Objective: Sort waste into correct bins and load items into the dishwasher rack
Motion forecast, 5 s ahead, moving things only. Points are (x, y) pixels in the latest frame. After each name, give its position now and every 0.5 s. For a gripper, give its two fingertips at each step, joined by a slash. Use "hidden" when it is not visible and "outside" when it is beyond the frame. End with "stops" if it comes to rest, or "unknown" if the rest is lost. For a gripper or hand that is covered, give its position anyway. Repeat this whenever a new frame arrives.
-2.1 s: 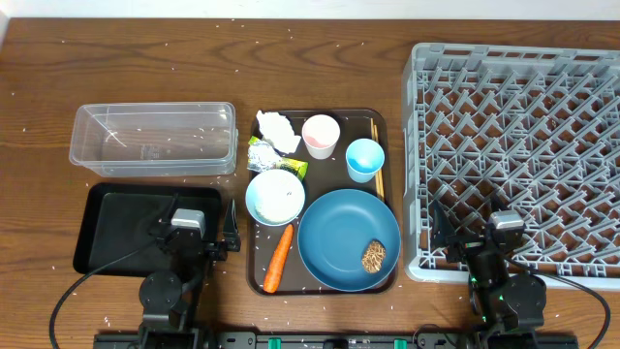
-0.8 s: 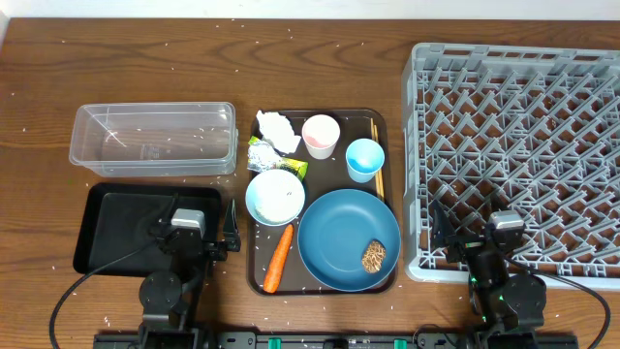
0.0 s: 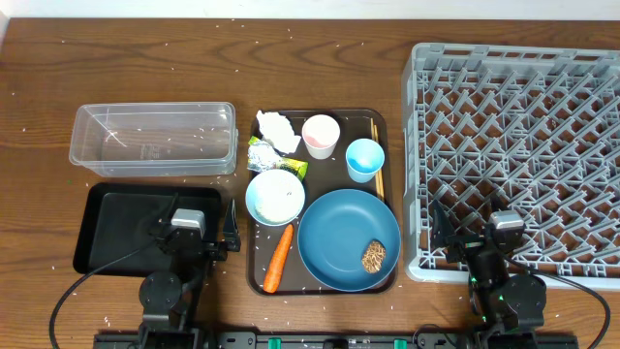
left gripper: (176, 195)/(232, 200) (187, 191)/(241, 201) (222, 166)/(249, 185) (273, 143)/(270, 167) (314, 147)/(309, 169) (321, 144)/(320, 169) (317, 139)/(328, 165) (315, 136)/(330, 161) (311, 136)/(327, 158) (302, 136)/(319, 149) (292, 136)/(312, 141)
right gripper: (435, 202)/(494, 196) (435, 201)/(494, 194) (431, 198)/(458, 177) (429, 198)/(420, 164) (432, 206)/(423, 178) (433, 212)/(424, 183) stops

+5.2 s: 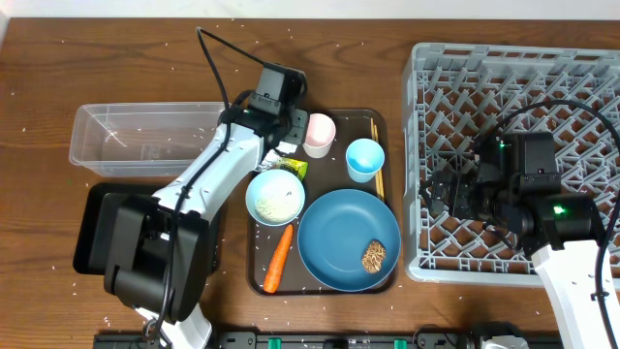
pink cup: (318, 135) (316, 137) (313, 141) (331, 141) (349, 162) (356, 174) (360, 179) (360, 171) (437, 149) (558, 169) (612, 195)
left gripper: (289, 136)/(310, 138) (291, 138)/(308, 140) (295, 141)/(304, 143) (313, 135)/(313, 143) (329, 148)/(327, 156) (334, 157)/(332, 165) (337, 161)/(334, 170) (337, 148)/(331, 173) (332, 133)/(326, 154) (325, 136)/(324, 140) (325, 138)/(324, 142)
right gripper: (430, 210)/(421, 185) (430, 210)/(421, 186) (430, 210)/(421, 186) (424, 205)/(409, 180) (406, 202)/(405, 155) (386, 205)/(387, 151) (368, 207)/(370, 153) (364, 198)/(377, 153) (435, 169)/(453, 143) (546, 184)/(566, 167) (601, 208)/(614, 188)

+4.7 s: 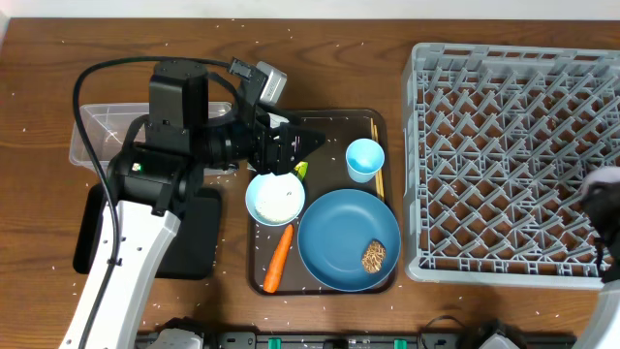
pink cup: (606, 188) (615, 200) (611, 217) (604, 225) (601, 225) (600, 225) (600, 225) (600, 225) (600, 225) hidden hidden
light blue cup: (364, 160) (364, 160) (364, 160) (364, 160) (364, 160) (363, 161) (354, 164) (348, 157) (342, 138) (352, 154) (356, 161)
left gripper: (325, 137)/(325, 141) (325, 139)/(324, 143) (324, 140)/(323, 144) (326, 142)/(329, 147) (336, 146)/(346, 154) (342, 152)/(357, 161) (338, 163)/(346, 166) (331, 154)/(337, 158) (321, 126)/(320, 135) (330, 136)/(328, 145) (333, 141)/(331, 150)
right gripper: (591, 202)/(612, 186) (607, 213)/(615, 189) (614, 231)/(617, 201) (598, 229)/(602, 197) (559, 197)/(561, 172) (527, 171)/(528, 153) (527, 173)/(526, 155) (524, 175)/(523, 156) (507, 178)/(505, 155) (435, 182)/(447, 145) (383, 198)/(397, 143)

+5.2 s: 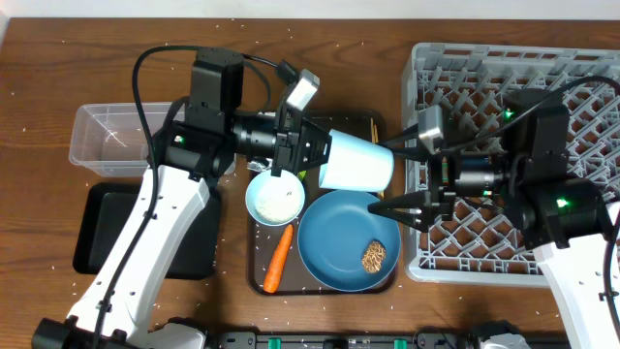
light blue cup: (356, 162) (360, 160) (391, 146) (510, 151) (580, 182) (574, 205) (558, 215) (552, 225) stops
left gripper: (332, 142)/(330, 150) (340, 133)/(331, 164) (328, 121)/(323, 148) (319, 118)/(318, 133) (318, 122)/(318, 132) (318, 125)/(318, 132) (317, 125)/(317, 131) (301, 136)/(301, 143) (284, 145)/(288, 153) (274, 149)/(284, 156) (263, 152)/(281, 160)
right gripper: (368, 208)/(379, 144) (364, 192)/(384, 143) (386, 168)/(410, 135) (494, 167)/(522, 147) (564, 184)/(591, 172) (562, 196)/(588, 199) (556, 192)/(584, 219) (537, 189)/(540, 186) (513, 192)/(497, 163) (494, 197)/(475, 168) (475, 201)/(452, 173)

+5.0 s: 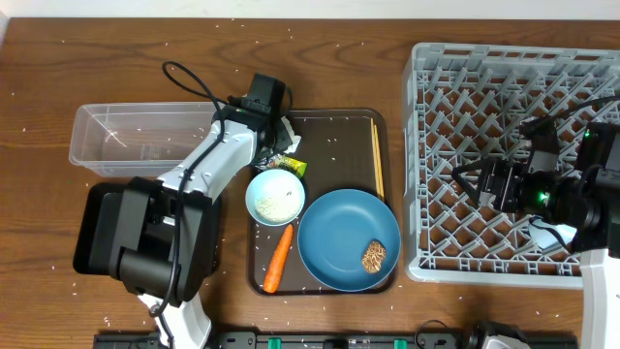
yellow-green foil wrapper: (276, 160) (274, 158) (216, 148) (177, 144) (176, 145) stops
crumpled white napkin: (278, 131) (278, 131) (278, 131) (278, 131) hidden hidden hidden hidden hidden hidden (189, 139)
left gripper: (263, 152)/(281, 160) (268, 151)/(277, 155) (212, 140)/(227, 144) (215, 124)/(235, 129) (261, 125)/(285, 133) (273, 133)/(289, 139) (258, 134)/(271, 138) (228, 135)/(247, 139) (198, 135)/(223, 140) (220, 160)/(245, 166) (249, 197)/(273, 204)

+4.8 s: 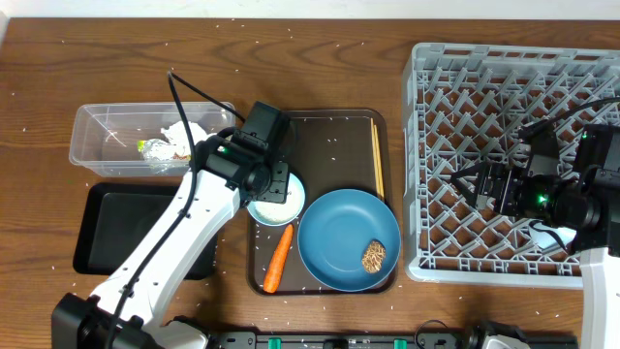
orange carrot: (278, 259) (278, 259) (278, 259) (278, 259) (269, 253) (250, 239) hidden (174, 229) stops
left gripper: (254, 184)/(277, 192) (248, 218)/(273, 224) (265, 252)/(290, 260) (267, 259)/(289, 265) (261, 255)/(277, 259) (234, 239)/(247, 245) (191, 225)/(191, 237) (180, 221)/(172, 237) (197, 206)/(182, 231) (255, 189)/(279, 197) (286, 184)/(307, 196)

